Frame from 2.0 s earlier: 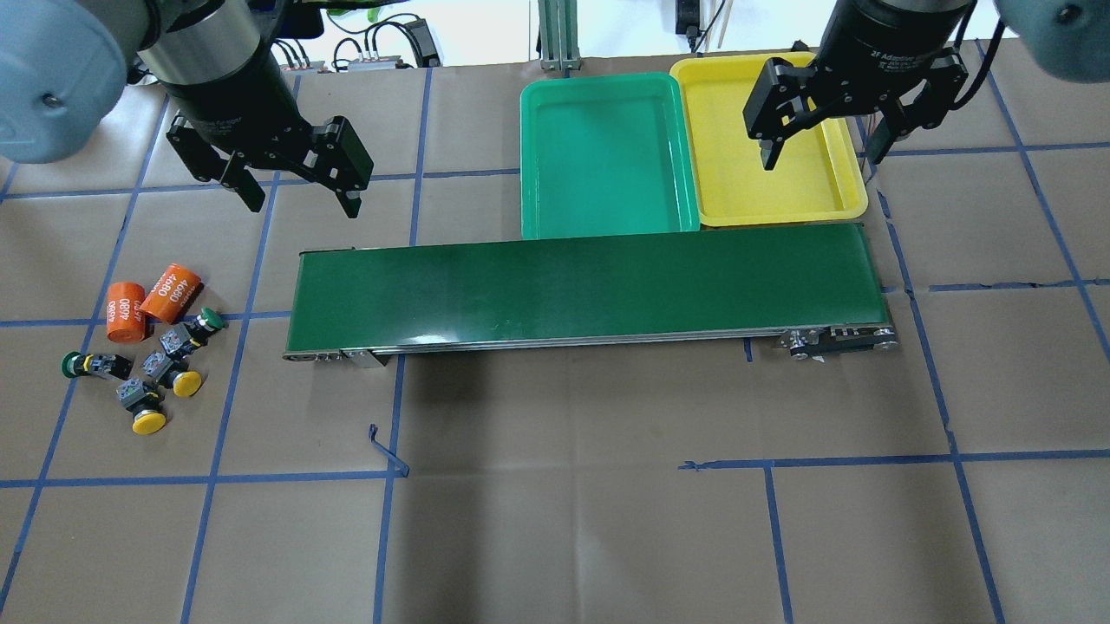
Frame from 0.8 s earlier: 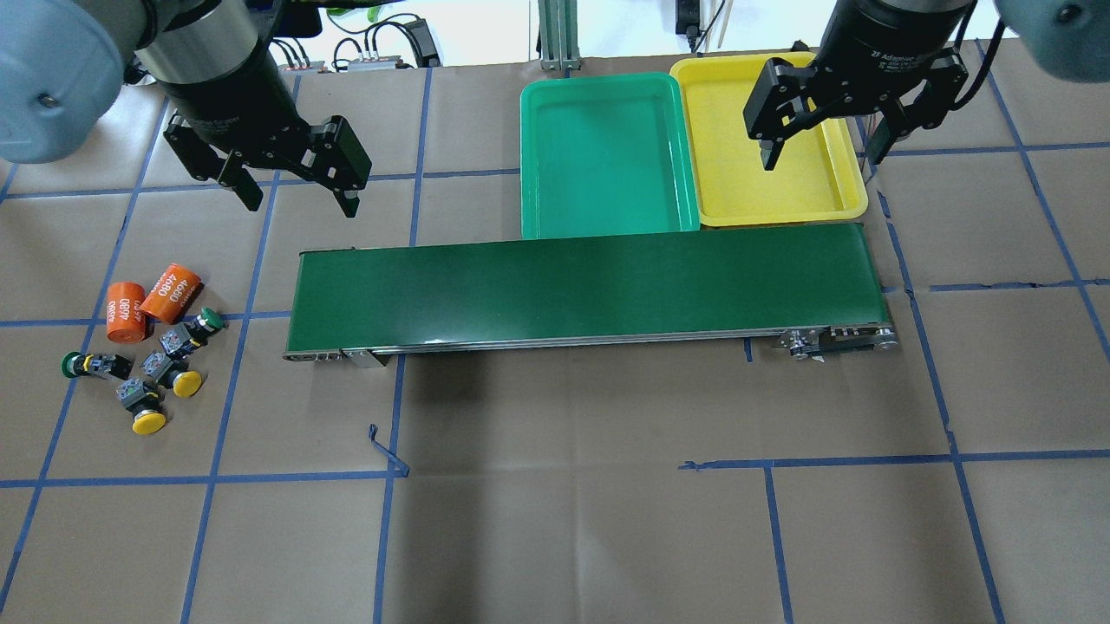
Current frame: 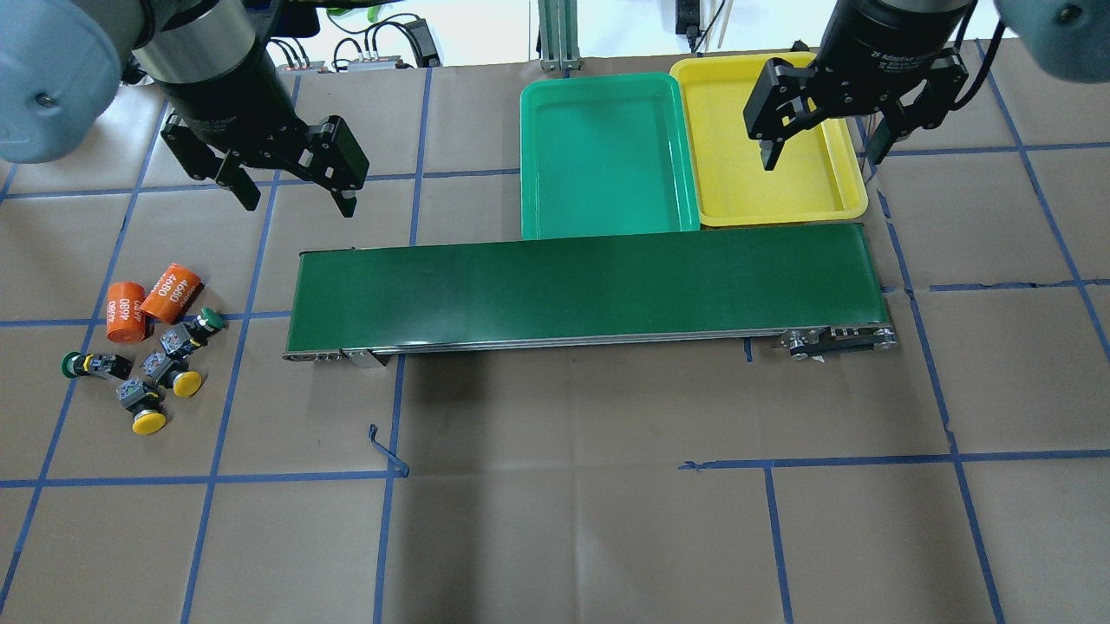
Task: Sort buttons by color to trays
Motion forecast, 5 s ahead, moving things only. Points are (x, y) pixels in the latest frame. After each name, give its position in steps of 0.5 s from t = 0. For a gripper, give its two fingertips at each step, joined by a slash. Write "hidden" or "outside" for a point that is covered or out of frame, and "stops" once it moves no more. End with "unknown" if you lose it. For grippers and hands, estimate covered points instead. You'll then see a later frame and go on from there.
orange cylinder with white print: (170, 291) (170, 291) (170, 291) (170, 291) (170, 291) (170, 291) (170, 291) (170, 294) (164, 284) (216, 236) (295, 255)
robot's left gripper: (261, 205)/(349, 210) (261, 205)/(349, 210) (253, 203)/(342, 208) (181, 209)/(265, 217) (130, 218)/(197, 231) (118, 215)/(170, 235) (144, 258)/(187, 275) (156, 282)/(193, 296) (162, 279)/(186, 286) (215, 226)/(236, 243) (307, 246)/(315, 271)
robot's right gripper: (770, 162)/(867, 157) (770, 161)/(867, 157) (770, 161)/(867, 157) (770, 161)/(867, 157) (769, 161)/(865, 156) (769, 162)/(866, 158) (768, 163)/(865, 158) (769, 167)/(863, 156) (770, 196)/(848, 162) (767, 234)/(811, 176) (753, 265)/(758, 194)

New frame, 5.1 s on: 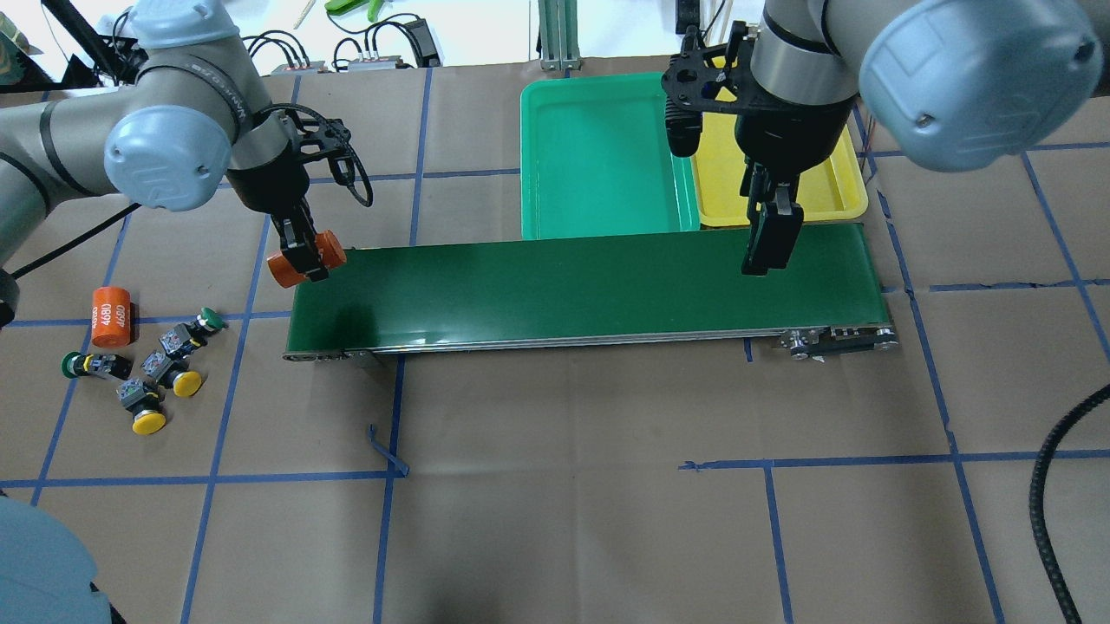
orange cylinder with white print: (305, 258) (343, 273) (383, 284) (410, 283) (437, 281) (474, 280) (517, 278) (560, 276) (590, 274) (626, 272) (665, 270)
green push button: (191, 333) (191, 333) (191, 333) (191, 333) (191, 333) (190, 328) (190, 319) (189, 311) (227, 279) (320, 266) (365, 271)
robot's left gripper: (313, 249)/(320, 275) (351, 268)/(352, 295) (361, 252)/(365, 299) (257, 240)/(275, 287) (180, 266)/(206, 304) (180, 295)/(208, 327) (188, 318)/(208, 340) (190, 304)/(203, 320) (241, 260)/(252, 280) (343, 257)/(348, 281) (380, 272)/(383, 296)
robot's right gripper: (751, 268)/(752, 197) (734, 268)/(727, 197) (726, 256)/(720, 184) (723, 271)/(717, 201) (719, 282)/(713, 212) (684, 265)/(675, 198) (632, 269)/(622, 205) (640, 268)/(629, 203) (678, 280)/(665, 212) (687, 281)/(674, 213) (687, 284)/(674, 216)

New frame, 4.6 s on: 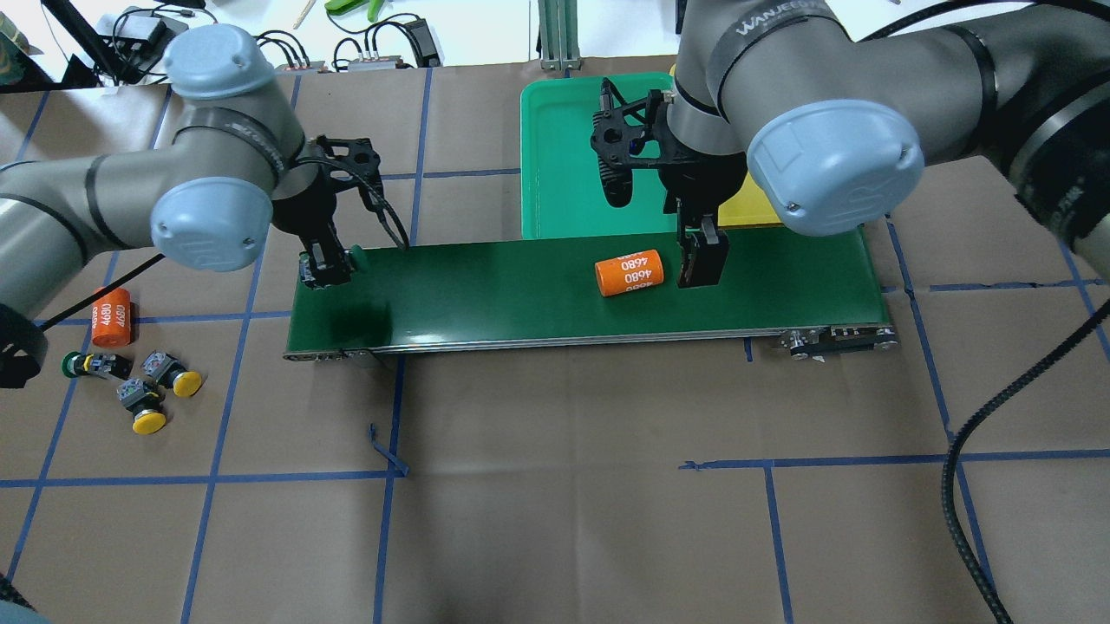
orange cylinder with white print: (630, 272) (670, 270) (710, 268) (750, 265) (781, 262) (810, 260) (839, 260) hidden hidden hidden (942, 261)
green push button: (331, 265) (370, 272) (408, 279) (446, 286) (477, 284) (506, 283) (548, 284) (578, 282) (624, 279) (659, 271) (689, 243)
yellow push button: (172, 373) (172, 373) (172, 373) (172, 373) (172, 373) (172, 373) (172, 372) (172, 370) (167, 368) (174, 353) (226, 309)
robot's left gripper: (350, 259)/(355, 283) (381, 273)/(384, 296) (363, 250)/(373, 298) (237, 254)/(257, 303) (187, 317)/(186, 368) (201, 335)/(182, 387) (203, 354)/(183, 405) (196, 366)/(176, 416) (193, 375)/(184, 399) (196, 362)/(188, 384) (249, 306)/(247, 328)
robot's right gripper: (687, 281)/(674, 213) (687, 284)/(674, 216) (687, 286)/(675, 218) (683, 287)/(670, 219) (651, 275)/(644, 208) (586, 280)/(586, 217) (565, 301)/(565, 242) (583, 300)/(578, 242) (623, 305)/(618, 251) (660, 289)/(656, 256) (693, 260)/(689, 235)

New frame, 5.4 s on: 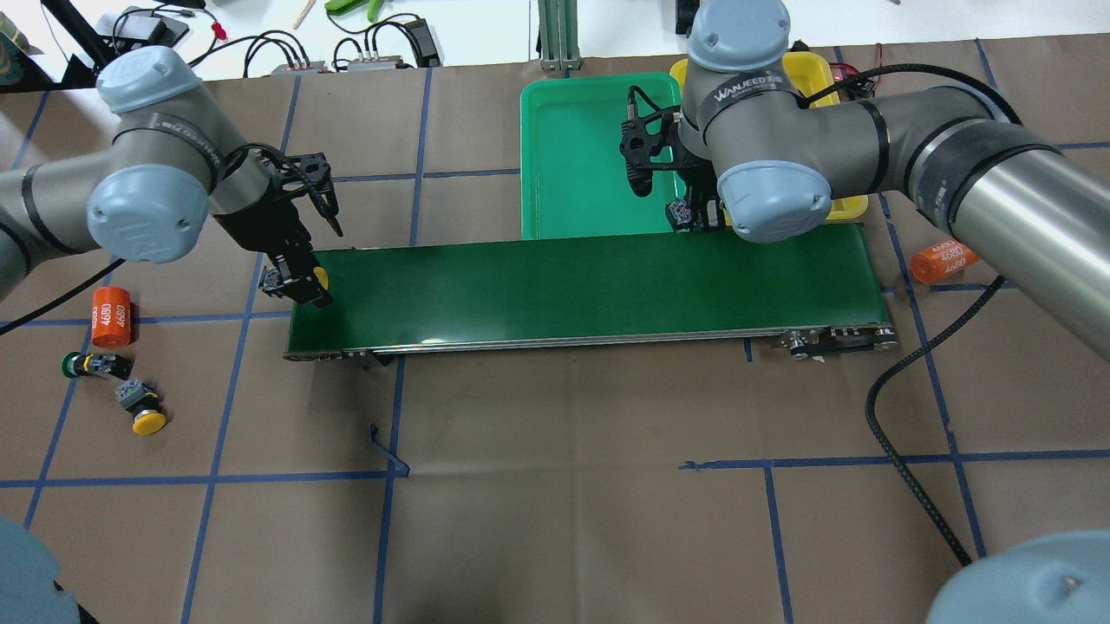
green push button: (696, 213) (694, 143) (653, 142) (621, 164) (598, 180) (598, 180) (598, 180) hidden hidden (598, 180) (598, 180)
yellow push button: (297, 279) (345, 283) (382, 288) (417, 286) (454, 284) (486, 282) (509, 280) (552, 278) (592, 276) (629, 274) (666, 267)
yellow push button: (142, 406) (142, 406) (142, 406) (142, 406) (142, 406) (142, 406) (142, 406) (142, 407) (146, 389) (152, 357) (240, 307)
robot's left gripper: (320, 282)/(324, 303) (363, 277)/(368, 301) (310, 269)/(315, 317) (202, 317)/(180, 369) (164, 364)/(123, 417) (144, 382)/(97, 433) (155, 382)/(111, 430) (154, 392)/(132, 417) (141, 376)/(123, 401) (157, 338)/(150, 364) (248, 281)/(250, 306)
robot's right gripper: (698, 227)/(694, 203) (693, 158)/(689, 134) (655, 152)/(654, 130) (602, 182)/(605, 152) (635, 199)/(640, 146) (664, 255)/(661, 193) (621, 260)/(618, 195) (590, 279)/(588, 218) (599, 301)/(593, 243) (639, 308)/(633, 252) (670, 292)/(666, 251)

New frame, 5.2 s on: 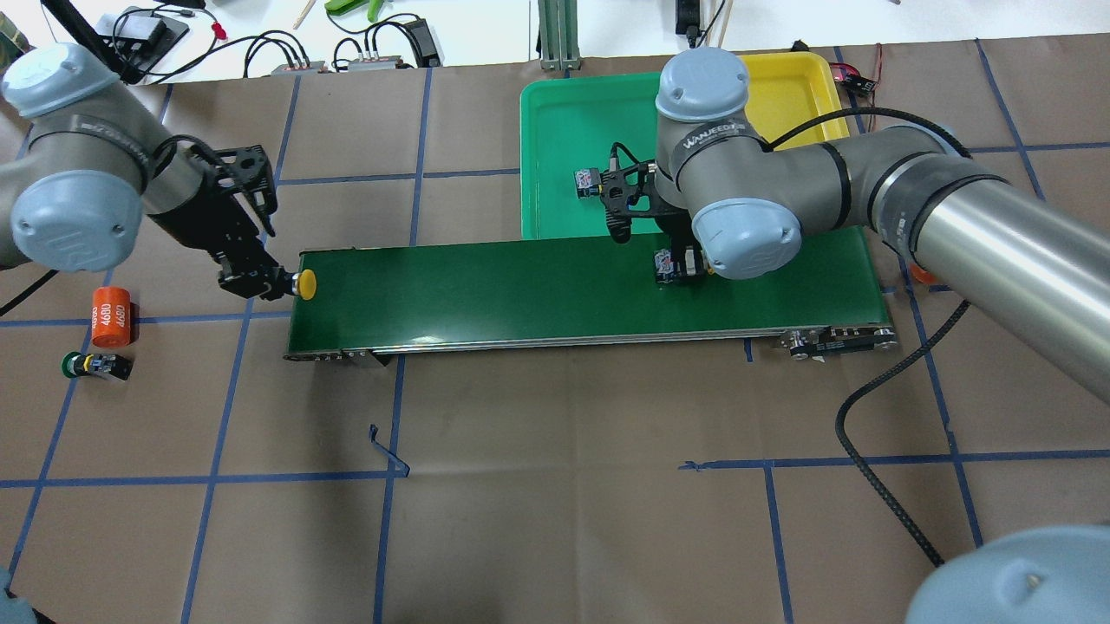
yellow push button: (683, 263) (755, 197) (762, 175) (764, 173) (761, 191) hidden (761, 191) hidden hidden hidden hidden
yellow push button: (284, 283) (351, 293) (383, 297) (413, 300) (437, 299) (480, 296) (525, 293) (557, 291) (599, 286) (640, 280) (664, 277)
robot's left gripper: (289, 270)/(294, 293) (339, 279)/(345, 302) (307, 260)/(316, 306) (206, 272)/(192, 325) (130, 287)/(97, 341) (74, 301)/(73, 352) (69, 301)/(109, 324) (79, 314)/(128, 322) (91, 320)/(141, 324) (99, 317)/(144, 322) (108, 306)/(135, 310)
robot's right gripper: (690, 272)/(686, 246) (753, 214)/(748, 187) (767, 162)/(763, 138) (766, 179)/(763, 154) (779, 180)/(772, 126) (701, 225)/(697, 165) (637, 254)/(639, 192) (568, 284)/(574, 224) (577, 316)/(578, 258) (618, 297)/(620, 248) (658, 285)/(658, 259)

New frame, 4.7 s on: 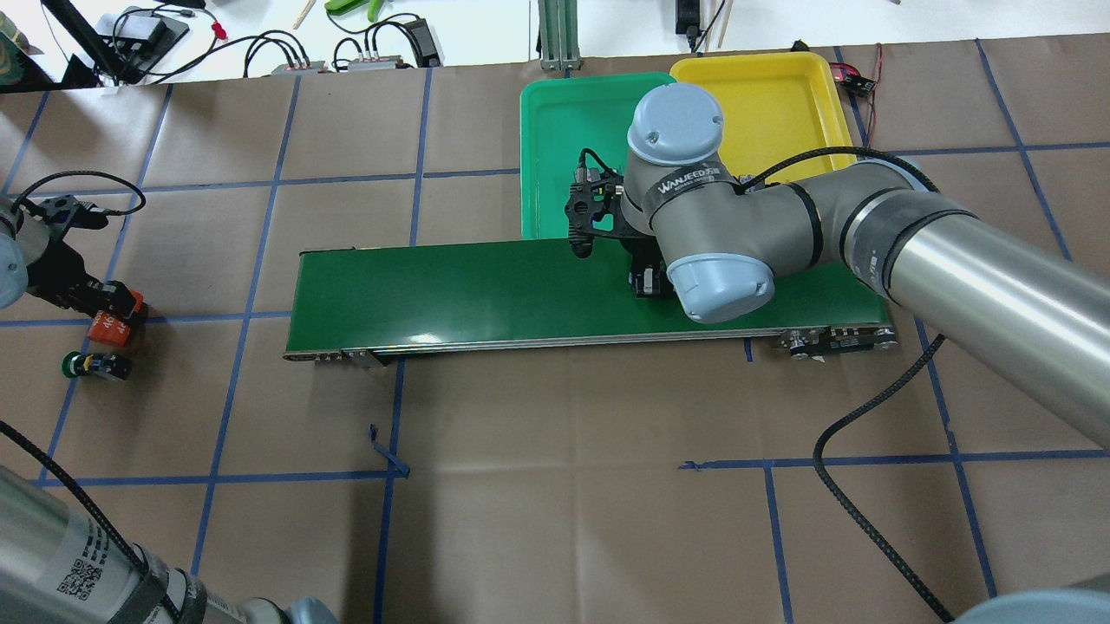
orange cylinder with white print: (116, 317) (114, 312) (229, 261) (351, 257) (387, 276) (420, 290) (458, 289) (495, 287) (529, 285) (566, 282) (586, 281)
yellow push button: (659, 277) (668, 277) (741, 201) (771, 134) (767, 135) (760, 147) (760, 147) hidden hidden hidden hidden
robot's left gripper: (101, 316)/(140, 320) (124, 288)/(149, 297) (232, 247)/(244, 269) (352, 244)/(356, 272) (390, 268)/(390, 297) (387, 256)/(387, 301) (297, 240)/(304, 294) (191, 264)/(178, 320) (107, 309)/(73, 365) (101, 320)/(68, 374) (118, 342)/(91, 391)
robot's right gripper: (637, 289)/(637, 256) (679, 275)/(677, 249) (725, 206)/(721, 178) (756, 142)/(751, 117) (753, 143)/(749, 120) (766, 149)/(757, 96) (764, 177)/(756, 120) (678, 252)/(681, 187) (668, 287)/(659, 221) (668, 283)/(652, 218) (668, 279)/(653, 214)

